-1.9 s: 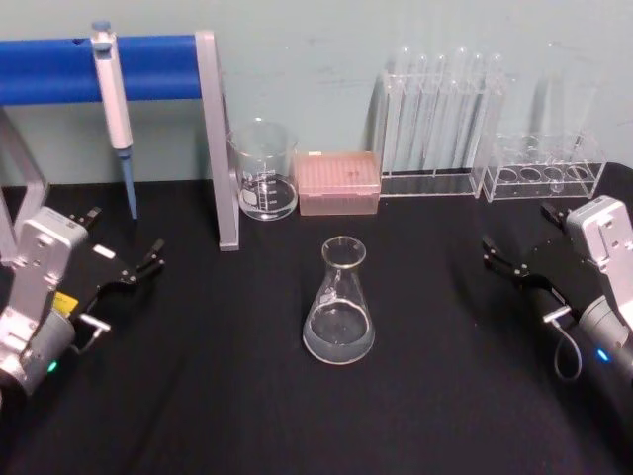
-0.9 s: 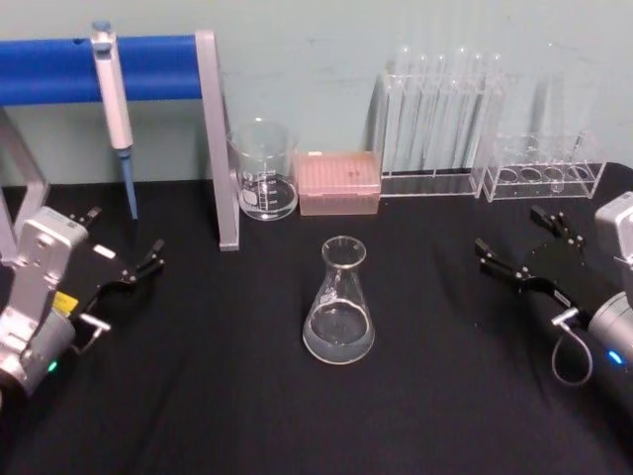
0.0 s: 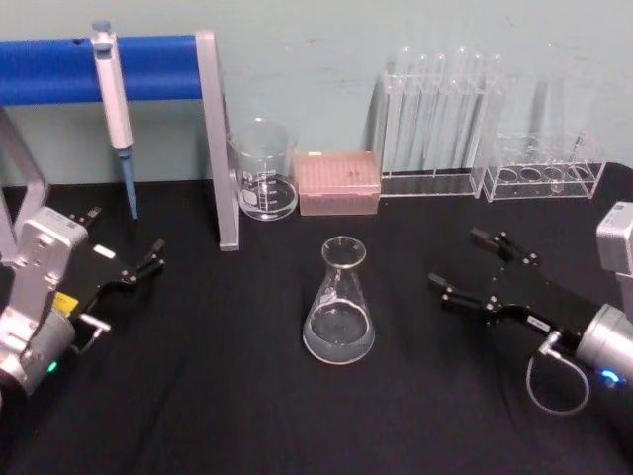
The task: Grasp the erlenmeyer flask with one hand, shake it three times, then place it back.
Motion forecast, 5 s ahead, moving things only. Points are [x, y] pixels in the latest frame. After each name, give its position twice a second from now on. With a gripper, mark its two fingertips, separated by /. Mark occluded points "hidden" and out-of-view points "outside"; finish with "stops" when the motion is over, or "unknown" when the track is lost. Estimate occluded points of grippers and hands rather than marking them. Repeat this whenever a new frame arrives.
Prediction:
robot's right gripper: [435, 280]/[476, 238] [400, 296]/[434, 249] [366, 301]/[395, 252] [342, 304]/[368, 256] [329, 295]/[355, 247] [324, 290]/[350, 243] [325, 289]/[352, 243] [325, 289]/[352, 242] [325, 289]/[352, 242] [326, 285]/[349, 245] [332, 275]/[344, 254]

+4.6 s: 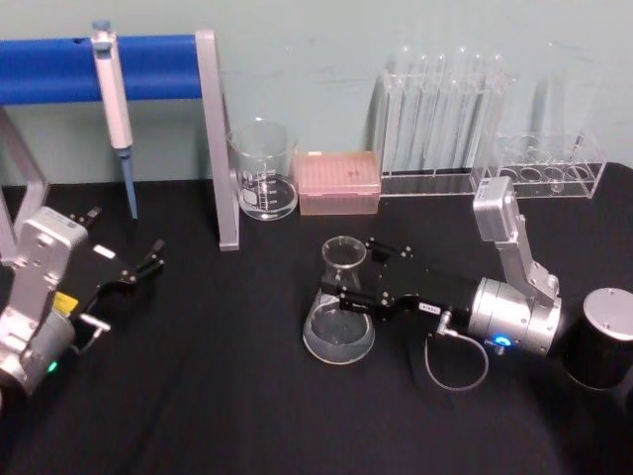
glass erlenmeyer flask: [339, 307] [341, 305] [341, 305] [351, 276] [373, 231] [393, 215] [386, 219] [354, 235] [294, 266] [327, 243] [392, 219]
robot's right gripper: [327, 282]/[347, 247] [332, 275]/[344, 254] [332, 275]/[344, 254] [342, 250]/[356, 229] [370, 186]/[391, 171] [398, 174]/[422, 160] [395, 176]/[419, 162] [345, 196]/[366, 177] [279, 236]/[294, 211] [327, 200]/[347, 180] [441, 158]/[467, 147]

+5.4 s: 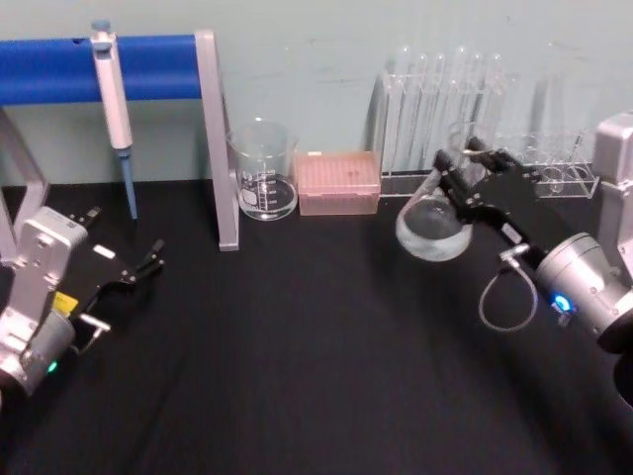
glass erlenmeyer flask: [444, 201] [337, 239] [362, 234] [420, 218] [454, 210] [394, 231] [335, 251] [321, 258] [324, 270] [324, 290] [322, 305]
robot's right gripper: [446, 159]/[473, 149] [323, 202]/[345, 183] [301, 214]/[322, 192] [397, 176]/[423, 162] [465, 168]/[494, 157] [391, 190]/[415, 174] [319, 217]/[339, 197] [312, 220]/[330, 200] [316, 232]/[333, 212] [311, 259]/[326, 237] [312, 274]/[326, 252]

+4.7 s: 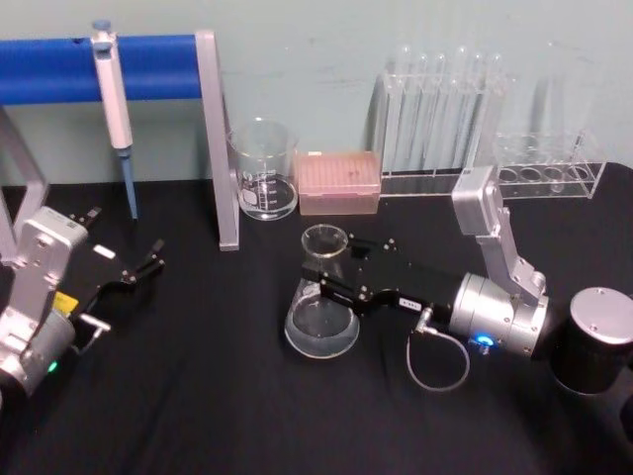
glass erlenmeyer flask: [322, 299] [321, 309] [322, 311] stops
robot's right gripper: [311, 267]/[325, 245] [311, 277]/[325, 255] [311, 280]/[325, 258] [312, 283]/[325, 261] [310, 285]/[324, 264] [311, 285]/[324, 264] [307, 293]/[328, 260] [304, 299]/[333, 253] [304, 302]/[333, 256] [325, 311]/[353, 265] [381, 274]/[415, 231]

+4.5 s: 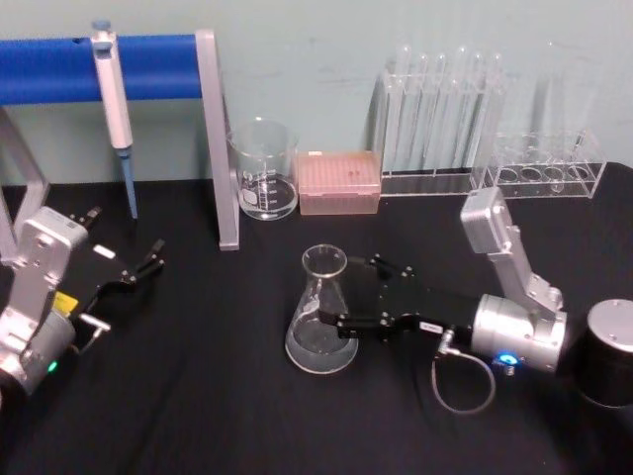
robot's right gripper: [325, 311]/[353, 265] [381, 274]/[415, 231] [427, 178]/[481, 155] [421, 223]/[473, 205] [415, 243]/[465, 225] stops

